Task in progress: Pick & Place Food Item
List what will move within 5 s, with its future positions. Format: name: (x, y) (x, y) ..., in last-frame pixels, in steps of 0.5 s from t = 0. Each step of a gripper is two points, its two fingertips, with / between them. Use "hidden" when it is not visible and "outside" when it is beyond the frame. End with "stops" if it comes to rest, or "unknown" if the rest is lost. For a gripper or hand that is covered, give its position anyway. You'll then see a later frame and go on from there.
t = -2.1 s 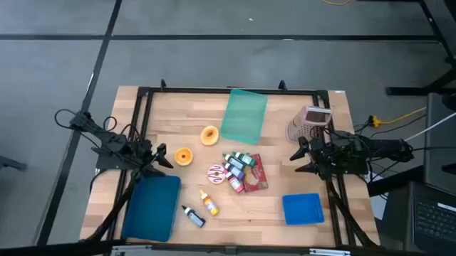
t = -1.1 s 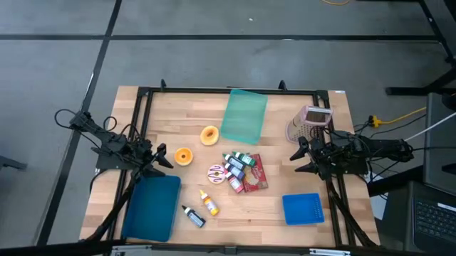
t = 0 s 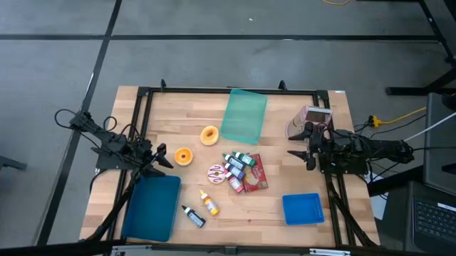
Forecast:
robot's left gripper: (172, 169)/(166, 176) (176, 157)/(172, 166) (174, 137)/(173, 145) (173, 134)/(172, 140) (167, 124)/(165, 128) (164, 118)/(164, 120) (160, 114)/(161, 115) (161, 115)/(161, 115) (166, 120)/(164, 122) (157, 105)/(156, 111) (173, 113)/(177, 120)
robot's right gripper: (287, 151)/(287, 139) (287, 144)/(288, 133) (288, 140)/(290, 129) (297, 130)/(297, 120) (301, 126)/(301, 116) (304, 116)/(304, 110) (308, 111)/(306, 108) (308, 110)/(306, 107) (309, 112)/(304, 110) (309, 110)/(304, 107) (268, 108)/(272, 100)

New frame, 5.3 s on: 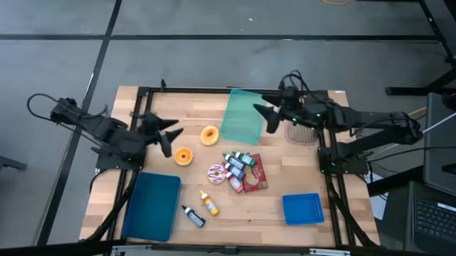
green bottle with white cap: (244, 158) hidden hidden hidden (244, 158) (244, 158) (244, 157) (240, 157) (225, 141) (238, 110) (243, 102)
robot's left gripper: (180, 123)/(185, 130) (189, 133)/(194, 141) (188, 129)/(193, 137) (188, 129)/(193, 137) (188, 129)/(193, 137) (188, 129)/(193, 137) (188, 128)/(193, 136) (188, 127)/(193, 135) stops
robot's right gripper: (252, 105)/(259, 96) (240, 124)/(248, 114) (240, 159)/(246, 149) (245, 165)/(251, 157) (247, 166)/(253, 158) (246, 162)/(251, 155) (250, 165)/(255, 159) (248, 165)/(251, 161) (227, 148)/(230, 144) (247, 113)/(250, 108) (254, 103)/(256, 98)

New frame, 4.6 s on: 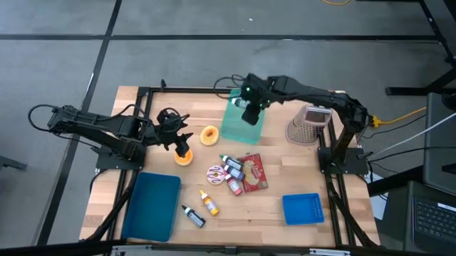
dark bottle with green tip: (232, 162) (232, 162) (232, 162) (232, 162) (232, 162) (232, 162) (232, 162) (232, 162) (231, 160) (227, 158) (219, 135)
robot's left gripper: (188, 126)/(193, 133) (187, 124)/(193, 131) (187, 124)/(193, 131) (187, 124)/(193, 130) (187, 123)/(192, 130) (187, 126)/(193, 133) (187, 132)/(193, 138) (188, 141)/(193, 147) stops
robot's right gripper: (249, 108)/(252, 103) (252, 104)/(254, 99) (253, 101)/(255, 96) (252, 103)/(256, 95) (239, 114)/(242, 106) (231, 153)/(234, 145) (233, 164)/(238, 156) (234, 163)/(238, 156) (234, 167)/(239, 159) (231, 164)/(233, 161) (224, 139)/(226, 135)

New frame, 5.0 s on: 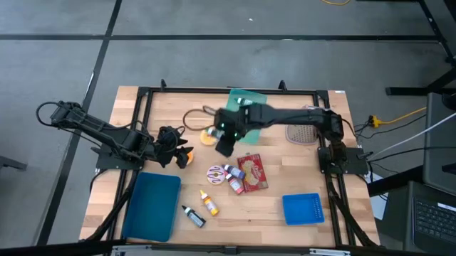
dark bottle with green tip: (219, 135) (238, 105) (242, 104) (246, 103) (246, 108) (246, 113) hidden (246, 114) stops
robot's left gripper: (188, 142)/(194, 148) (189, 139)/(195, 145) (189, 137)/(195, 142) (188, 134)/(195, 139) (188, 133)/(195, 138) (188, 133)/(195, 138) (189, 134)/(195, 139) (183, 135)/(188, 142) (161, 130)/(160, 138) (163, 152)/(157, 159) (171, 166)/(167, 169)
robot's right gripper: (224, 139)/(226, 135) (245, 110)/(247, 106) (251, 114)/(252, 111) (253, 109)/(254, 106) (250, 110)/(253, 104) (248, 116)/(251, 110) (231, 136)/(234, 129) (234, 162)/(236, 155) (228, 162)/(232, 155) (226, 160)/(229, 153) (229, 154)/(234, 148)

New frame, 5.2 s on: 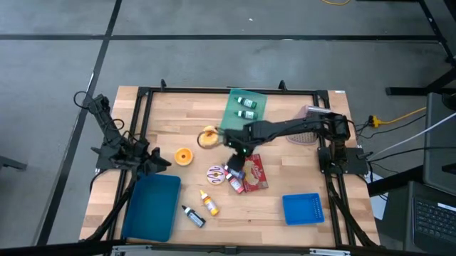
blue bottle: (234, 171) (233, 169) (232, 167) (232, 163) (236, 147) (240, 131) (244, 119) stops
robot's right gripper: (236, 164)/(240, 158) (236, 174)/(240, 168) (237, 177)/(240, 173) (229, 164)/(231, 162) (236, 130)/(238, 127) (247, 120)/(248, 117) (249, 124)/(250, 121) (250, 120)/(252, 116) (249, 121)/(254, 113) (238, 131)/(244, 125) (231, 169)/(238, 162)

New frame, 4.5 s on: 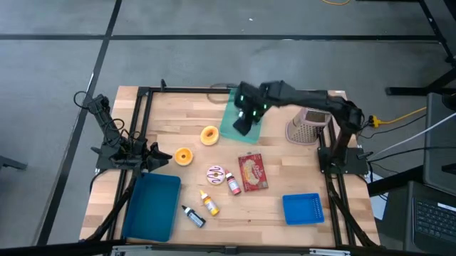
pink bottle: (233, 183) (233, 183) (233, 183) (232, 184) (230, 187) (229, 187) (232, 185) (234, 185) (237, 168) (241, 146) (244, 124)
robot's right gripper: (238, 131)/(244, 125) (231, 169)/(238, 162) (228, 179)/(235, 173) (227, 183)/(233, 177) (226, 185)/(232, 179) (227, 182)/(228, 181) (228, 183)/(233, 178) (231, 187)/(238, 181) (230, 188)/(234, 186) (224, 167)/(227, 165) (239, 124)/(242, 121)

